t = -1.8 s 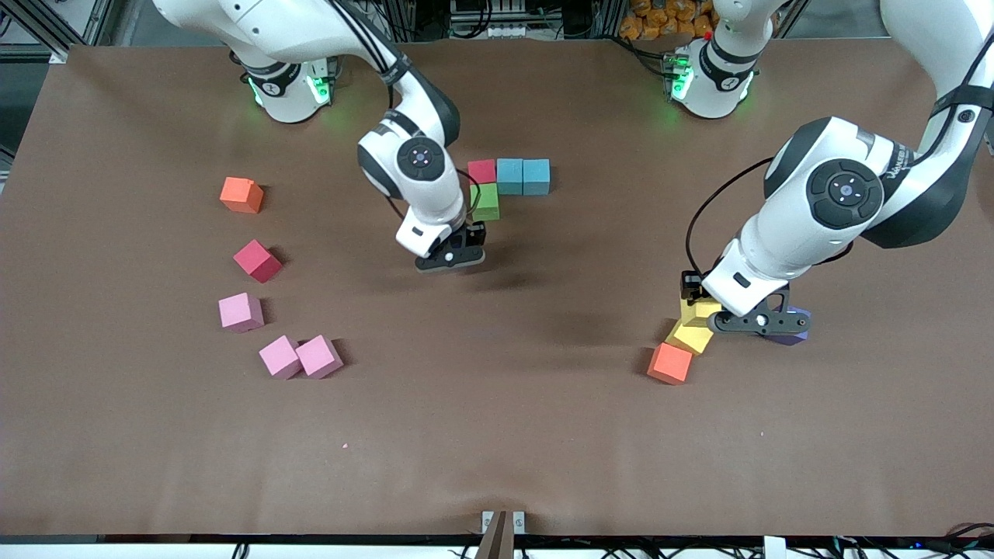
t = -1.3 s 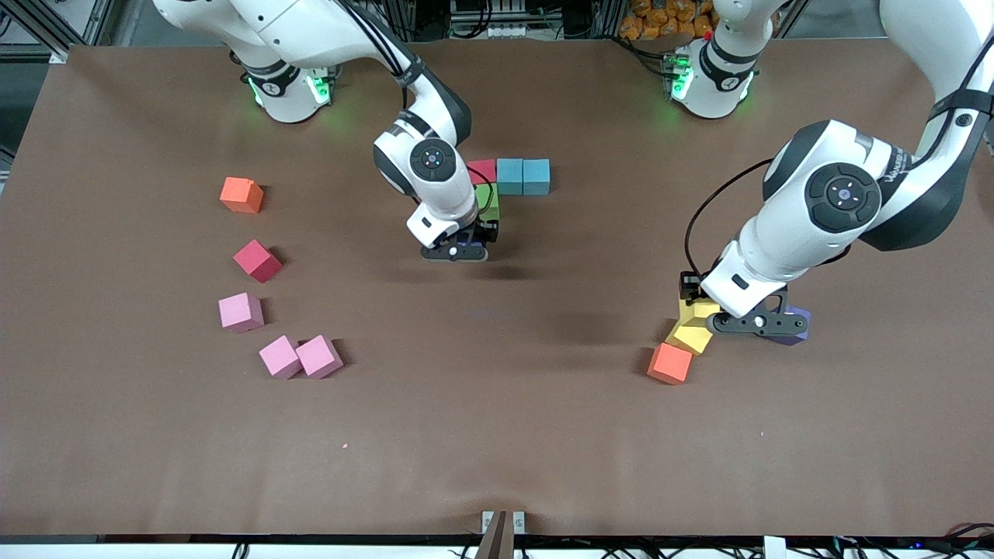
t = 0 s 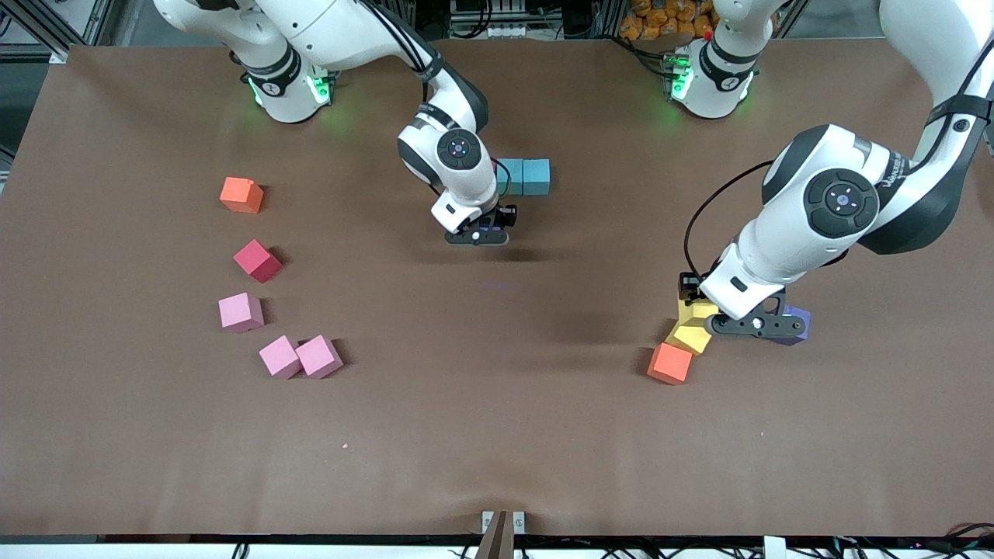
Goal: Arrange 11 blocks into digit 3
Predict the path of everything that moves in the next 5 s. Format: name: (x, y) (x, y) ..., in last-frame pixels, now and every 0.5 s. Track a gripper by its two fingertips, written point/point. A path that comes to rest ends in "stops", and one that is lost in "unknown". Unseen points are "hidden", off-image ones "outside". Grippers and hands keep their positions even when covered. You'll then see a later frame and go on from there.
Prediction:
yellow block: (697, 311) (697, 311) (691, 310) (679, 308) (668, 306) (665, 304) (649, 295) hidden hidden hidden (529, 236)
robot's left gripper: (688, 302)/(717, 303) (688, 302)/(717, 303) (680, 300)/(709, 301) (669, 299)/(698, 301) (661, 297)/(690, 299) (660, 297)/(689, 299) (641, 286)/(669, 290) (596, 269)/(622, 279) (561, 254)/(580, 269) (529, 237)/(542, 255) (527, 222)/(534, 241)
robot's right gripper: (478, 229)/(501, 228) (478, 228)/(500, 228) (477, 229)/(499, 228) (476, 230)/(498, 228) (475, 230)/(499, 228) (467, 229)/(505, 226) (455, 239)/(497, 238) (343, 310)/(386, 303) (301, 337)/(344, 323) (299, 350)/(340, 330) (298, 367)/(337, 345)

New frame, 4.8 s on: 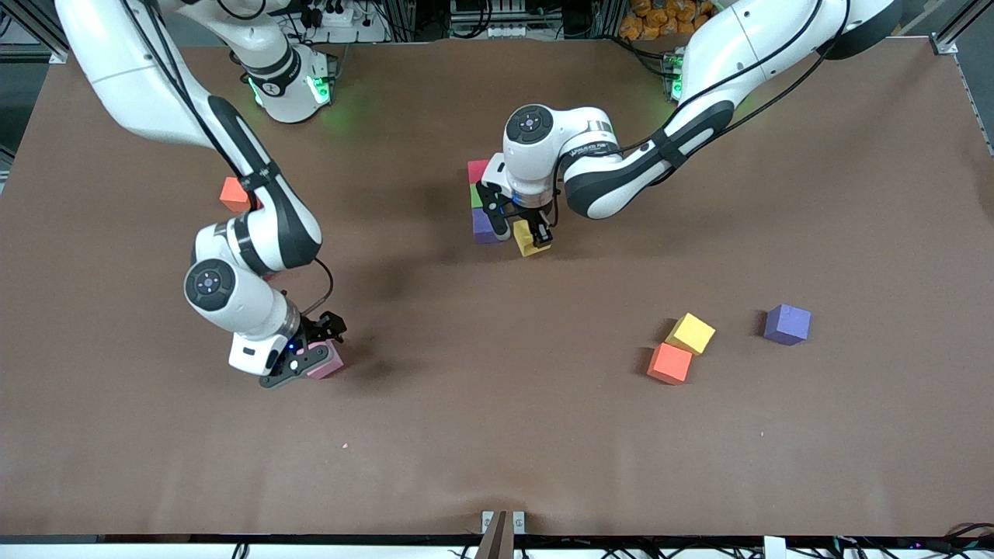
yellow block: (531, 238) (525, 232) (519, 228) stops
pink block: (321, 359) (321, 359) (321, 359) (321, 359) hidden (361, 354) (401, 332) (430, 312) (457, 288) (476, 267) hidden
robot's left gripper: (528, 224)/(537, 243) (522, 219)/(527, 238) (519, 217)/(523, 236) (514, 214)/(517, 233) (513, 215)/(515, 234) (511, 209)/(515, 242) (506, 195)/(511, 228) (536, 206)/(552, 242) (597, 244)/(630, 277) (657, 306)/(701, 328) (671, 316)/(713, 336)
robot's right gripper: (299, 361)/(338, 340) (299, 369)/(336, 346) (307, 365)/(343, 343) (306, 366)/(339, 346) (322, 369)/(344, 354) (346, 363)/(369, 350) (392, 334)/(418, 324) (420, 311)/(446, 308) (446, 286)/(471, 285) (466, 267)/(491, 267) (474, 258)/(498, 257)

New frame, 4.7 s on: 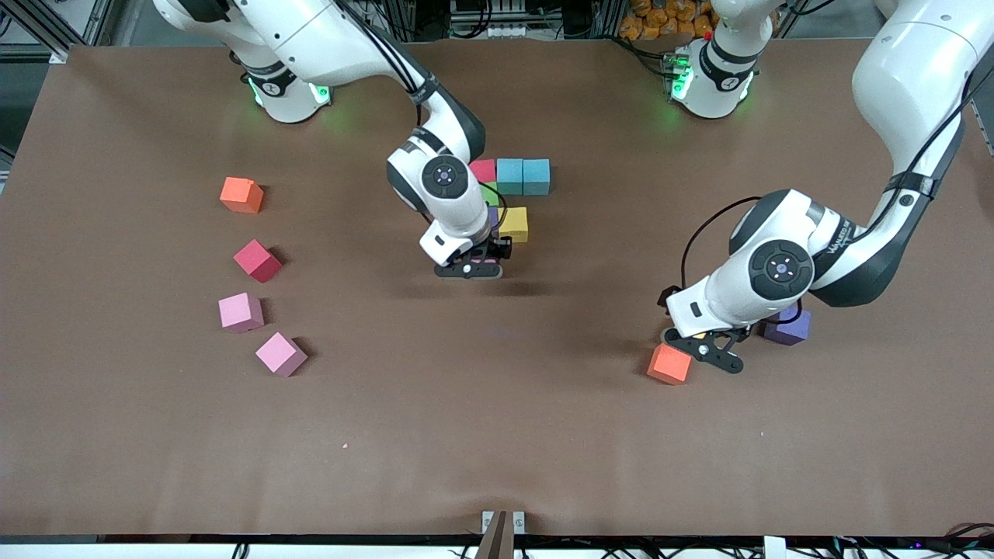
yellow block: (690, 335) hidden hidden hidden hidden hidden hidden hidden hidden (659, 303) (628, 285)
robot's left gripper: (670, 312)/(715, 332) (672, 316)/(712, 336) (672, 320)/(712, 341) (679, 325)/(719, 346) (675, 326)/(714, 347) (674, 326)/(712, 346) (673, 328)/(704, 345) (679, 332)/(703, 346) (674, 323)/(697, 338) (651, 303)/(673, 320) (619, 271)/(637, 291)
robot's right gripper: (473, 261)/(497, 261) (470, 259)/(494, 258) (469, 259)/(493, 259) (471, 261)/(495, 261) (472, 261)/(495, 261) (472, 260)/(496, 260) (473, 259)/(496, 260) (466, 256)/(503, 257) (455, 263)/(496, 264) (343, 321)/(389, 314) (259, 356)/(302, 333)

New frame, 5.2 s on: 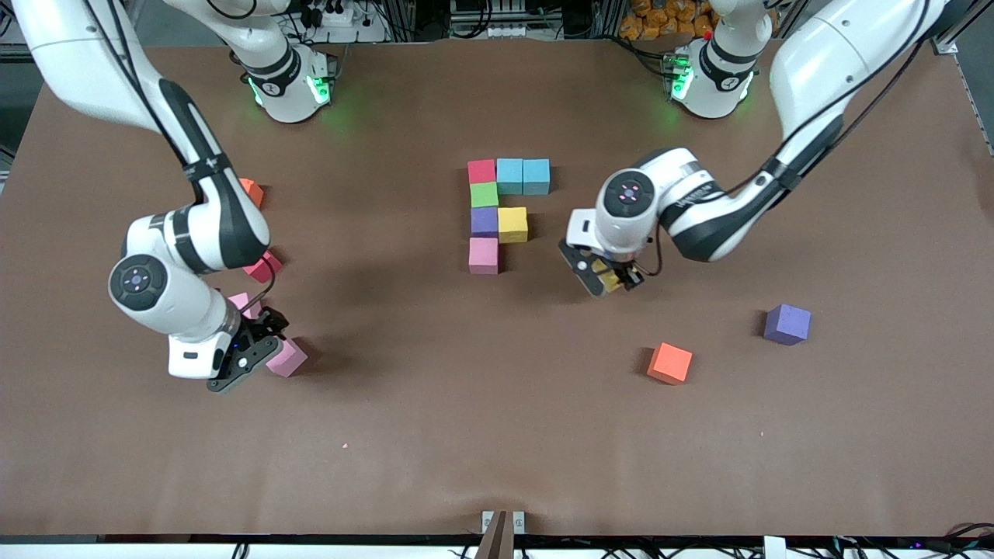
yellow block: (610, 275) (583, 250) (574, 243) (564, 237) (556, 232) (552, 228) (549, 223) stops
pink block: (284, 356) (285, 356) (293, 356) (300, 357) (326, 353) (387, 337) (434, 318) (456, 311) (468, 301) (476, 292) (477, 292)
robot's left gripper: (604, 259)/(620, 280) (578, 235)/(590, 257) (566, 225)/(577, 247) (557, 220)/(566, 242) (551, 219)/(558, 241) (546, 215)/(553, 237) (544, 210)/(549, 231) (544, 207)/(548, 229) (544, 212)/(547, 234) stops
robot's right gripper: (241, 368)/(279, 338) (260, 367)/(292, 336) (264, 374)/(294, 342) (274, 370)/(292, 351) (315, 363)/(336, 346) (381, 342)/(406, 333) (432, 316)/(458, 316) (450, 308)/(475, 311) (462, 298)/(486, 301) stops

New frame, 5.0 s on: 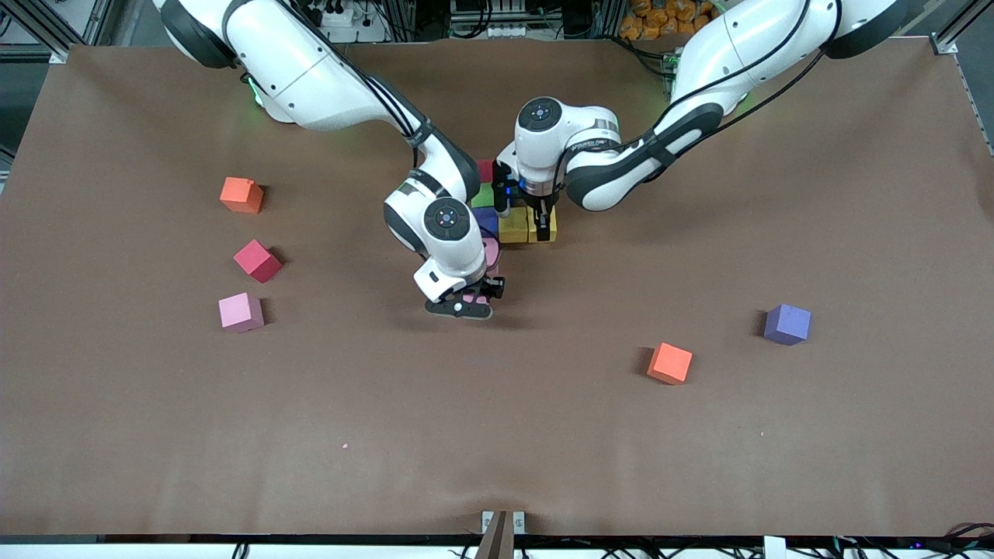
robot's left gripper: (539, 211)/(542, 238) (545, 204)/(550, 238) (565, 205)/(581, 240) (622, 257)/(655, 288) (677, 296)/(722, 319) (671, 315)/(720, 329) (662, 344)/(710, 355) (647, 356)/(694, 363) (648, 361)/(693, 371) (645, 357)/(687, 372) (653, 356)/(695, 374)

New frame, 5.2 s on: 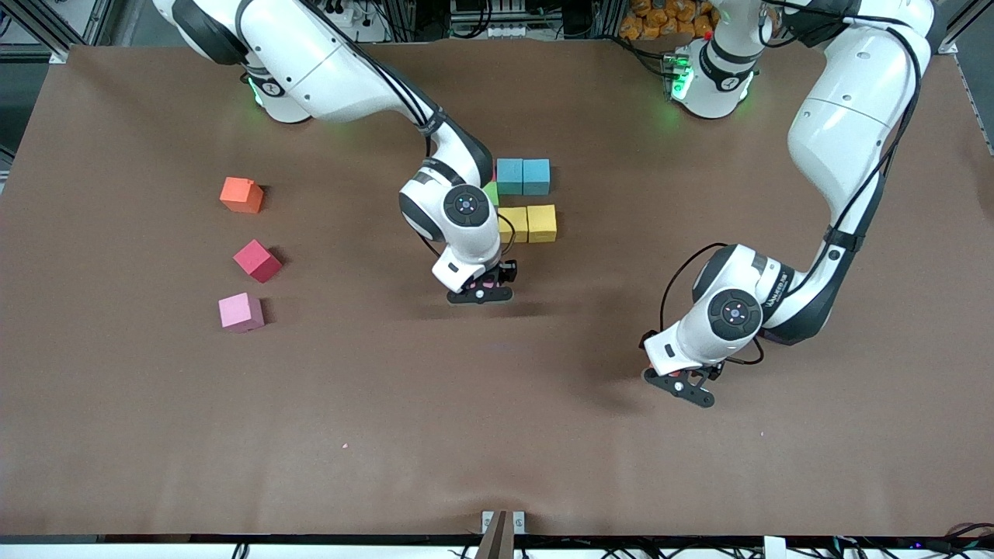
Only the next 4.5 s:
orange block: hidden hidden hidden hidden (564, 300) (536, 282) (521, 272) (519, 277) stops
robot's left gripper: (651, 355)/(692, 372) (651, 356)/(684, 371) (658, 354)/(683, 368) (609, 312)/(631, 331) (562, 285)/(573, 309) (530, 263)/(535, 288) (518, 253)/(521, 277) (520, 264)/(521, 288) stops
robot's right gripper: (474, 286)/(498, 285) (467, 285)/(504, 283) (463, 287)/(506, 285) (379, 293)/(429, 297) (225, 267)/(283, 268) (124, 242)/(187, 245) (51, 224)/(113, 229) (41, 222)/(105, 227) (27, 217)/(96, 214) (35, 225)/(103, 218)

